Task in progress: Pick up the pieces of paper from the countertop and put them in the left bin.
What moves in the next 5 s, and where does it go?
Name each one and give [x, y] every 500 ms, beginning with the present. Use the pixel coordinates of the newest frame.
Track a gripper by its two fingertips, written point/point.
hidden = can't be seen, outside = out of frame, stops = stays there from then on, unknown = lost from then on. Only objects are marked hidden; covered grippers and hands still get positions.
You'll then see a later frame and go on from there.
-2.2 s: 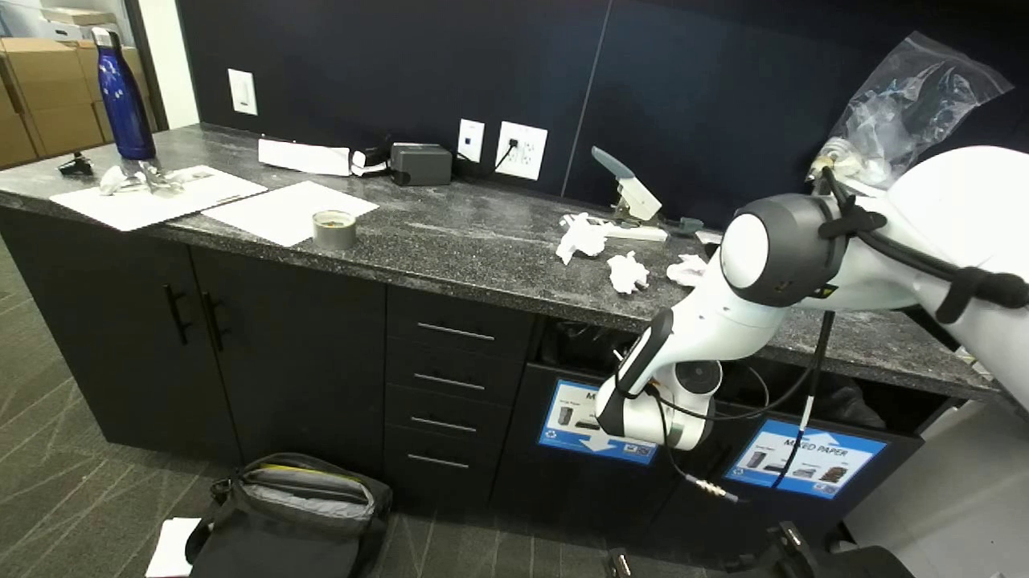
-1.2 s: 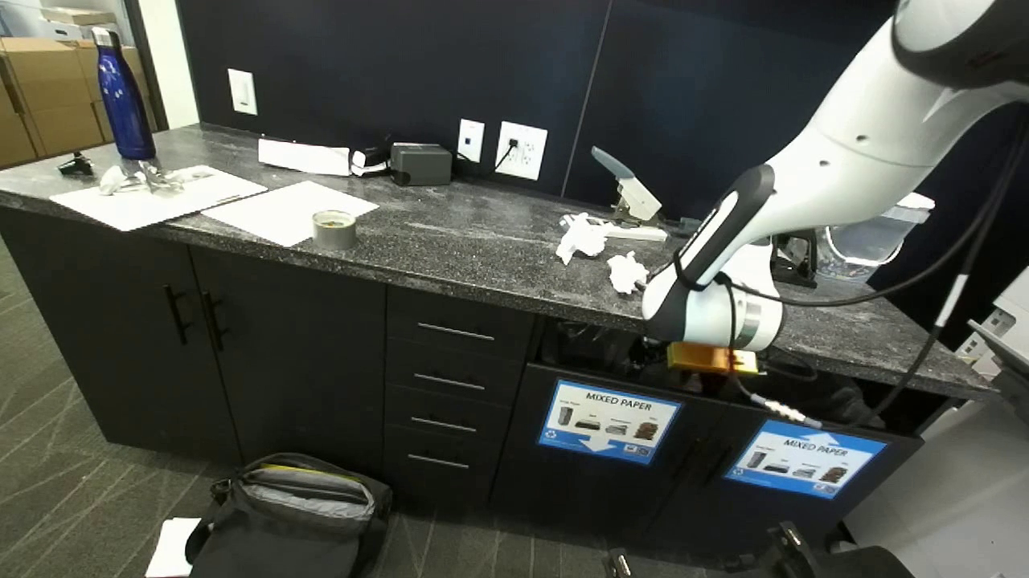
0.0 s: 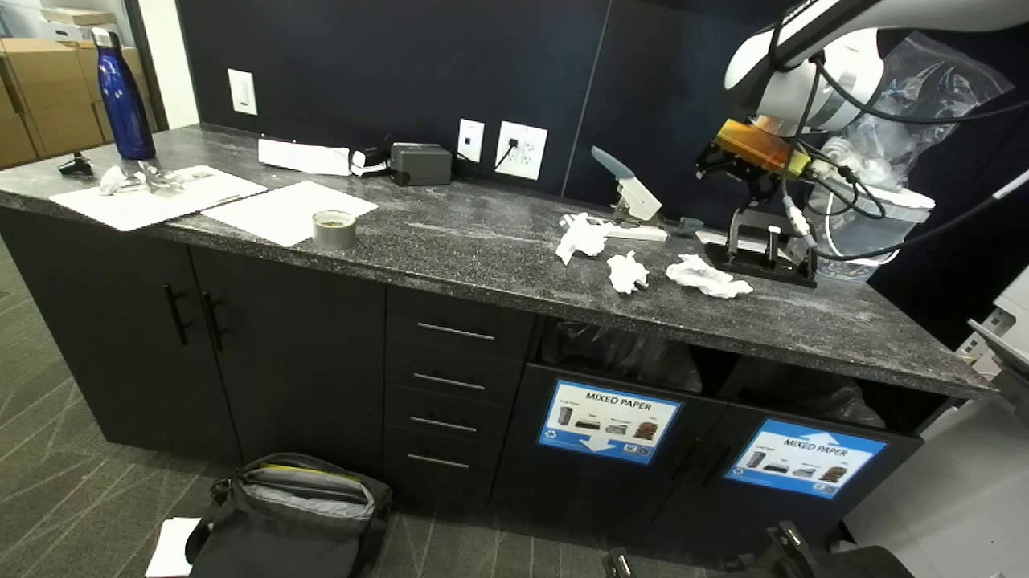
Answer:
crumpled white paper: [707, 276] [707, 276] [707, 276] [707, 276] [707, 276] [708, 276] [709, 276] [709, 276] [702, 276] [688, 287] [681, 313]
gripper: [741, 209]/[700, 189] [730, 255]/[698, 235] [721, 253]/[697, 234] [720, 261]/[704, 242] [717, 280]/[703, 261] [713, 292]/[701, 274] [709, 293]/[701, 282] [705, 289]/[704, 288] [703, 284]/[701, 283] [702, 295]/[700, 294] [695, 318]/[694, 317]

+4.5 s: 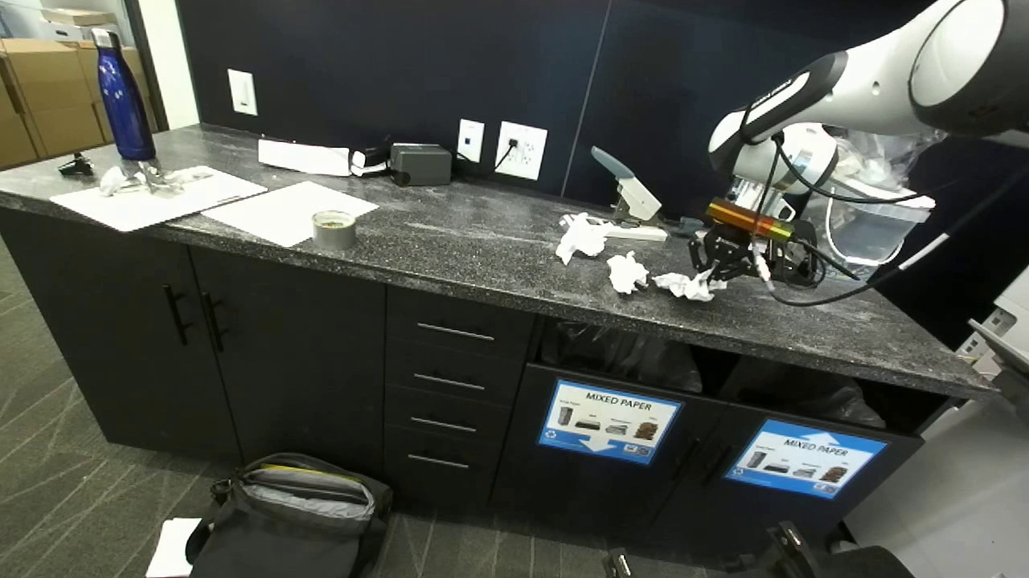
crumpled white paper: [688, 286] [681, 311] [654, 352] [633, 376] [617, 393] [598, 408] [598, 379] [611, 353] [608, 348] [605, 344] hidden
gripper: [703, 293]/[701, 292] [696, 316]/[694, 316] [667, 343]/[665, 343] [646, 389]/[644, 389] [653, 392]/[651, 393] [617, 418]/[615, 418] [616, 381]/[615, 380] [630, 360]/[628, 359] [631, 356]/[629, 355] [623, 349]/[621, 349] [626, 352]/[614, 347]

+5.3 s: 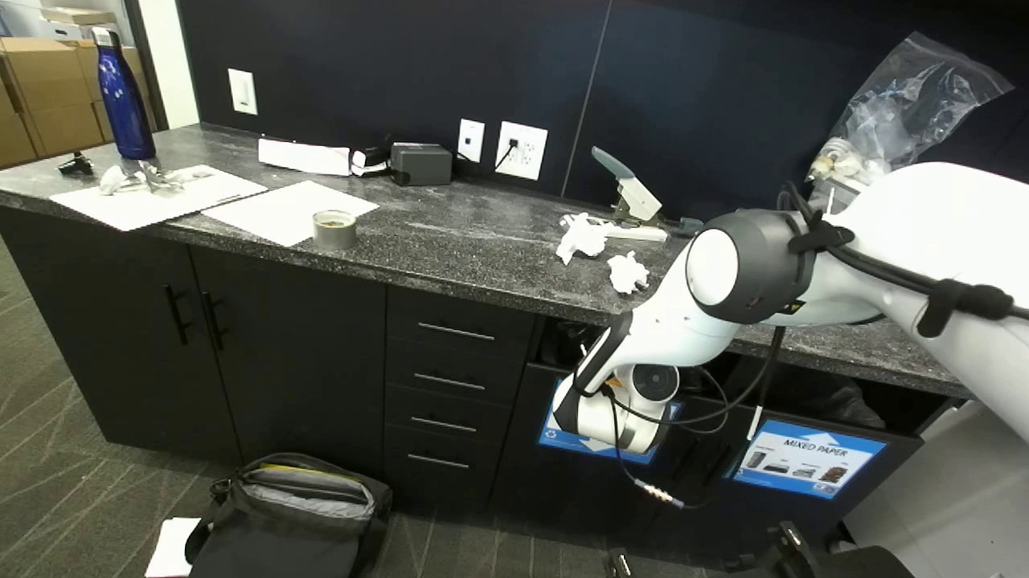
crumpled white paper: [627, 273] [627, 273] [627, 273] [627, 273] [627, 273] [627, 273] [627, 273] [629, 273] [637, 273] [640, 283] [633, 310]
gripper: [628, 356]/[603, 347] [622, 364]/[586, 351] [610, 377]/[570, 364] [612, 368]/[568, 354] [627, 318]/[583, 305] [649, 272]/[606, 263] [650, 281]/[607, 275] [645, 277]/[614, 275] [645, 280]/[636, 280] [645, 290]/[639, 290] [639, 320]/[633, 320]

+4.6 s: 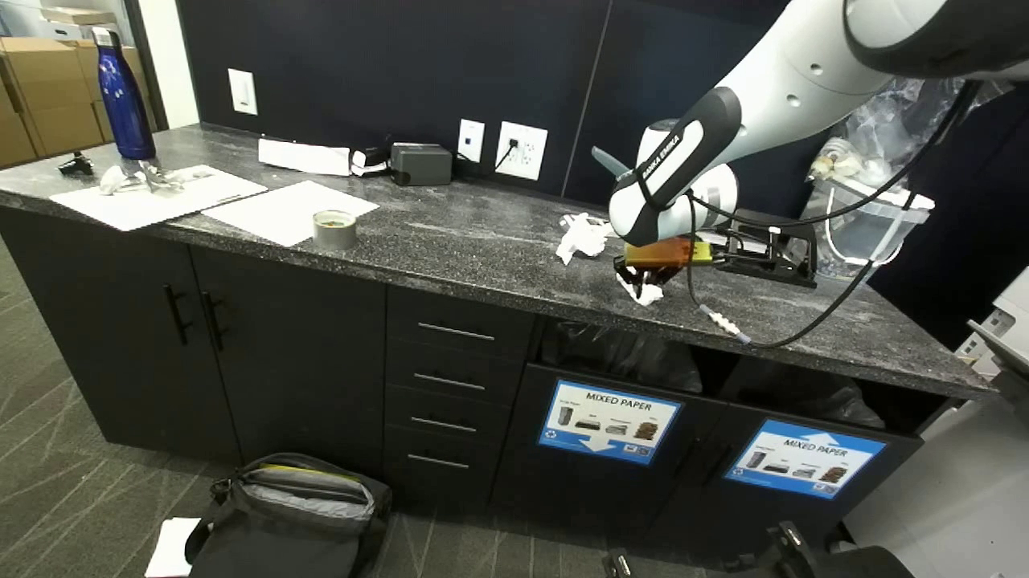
crumpled white paper: [640, 286] [630, 323] [615, 376] [608, 387] hidden hidden hidden hidden hidden hidden hidden
gripper: [645, 295]/[640, 295] [634, 331]/[628, 330] [620, 382]/[615, 381] [622, 404]/[617, 402] [605, 394]/[600, 393] [599, 357]/[595, 356] [603, 357]/[599, 356] [611, 345]/[601, 342] [622, 348]/[591, 340] [612, 363]/[574, 353] [615, 365]/[570, 356]

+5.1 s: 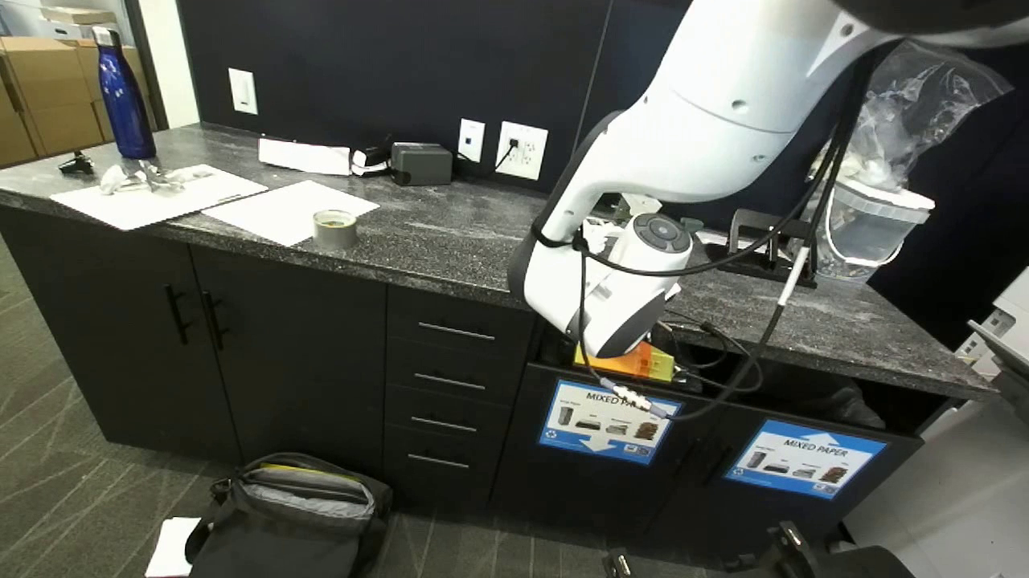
crumpled white paper: [582, 238] [582, 238] [582, 238] [580, 238] [578, 238] [574, 235] [575, 239] [586, 247] [600, 270] [601, 289] [602, 325]
gripper: [618, 357]/[572, 349] [631, 294]/[586, 288] [617, 223]/[576, 211] [615, 230]/[578, 222] [618, 241]/[583, 236] [604, 248]/[581, 245] [592, 248]/[586, 247] [606, 253]/[601, 254] [628, 273]/[623, 274] [625, 292]/[620, 292] [629, 320]/[623, 319]

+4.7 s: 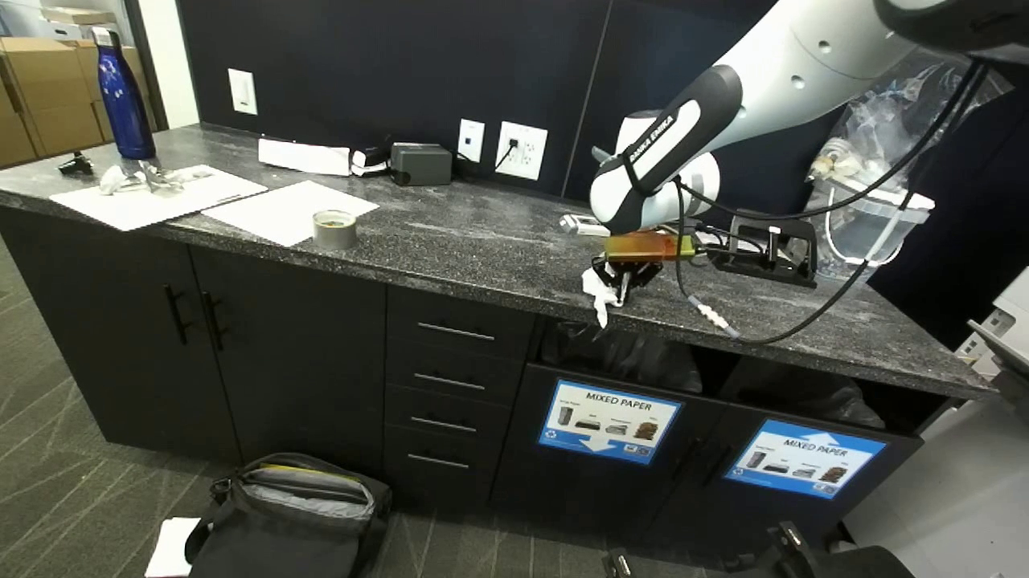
crumpled white paper: [601, 295] [604, 341] [619, 382] [629, 369] hidden hidden hidden hidden hidden hidden hidden
gripper: [625, 299]/[619, 299] [632, 345]/[626, 344] [649, 389]/[643, 388] [651, 380]/[646, 379] [641, 401]/[636, 400] [641, 357]/[636, 356] [635, 349]/[630, 347] [632, 342]/[628, 341] [623, 359]/[600, 352] [633, 364]/[594, 352] [629, 381]/[585, 370]

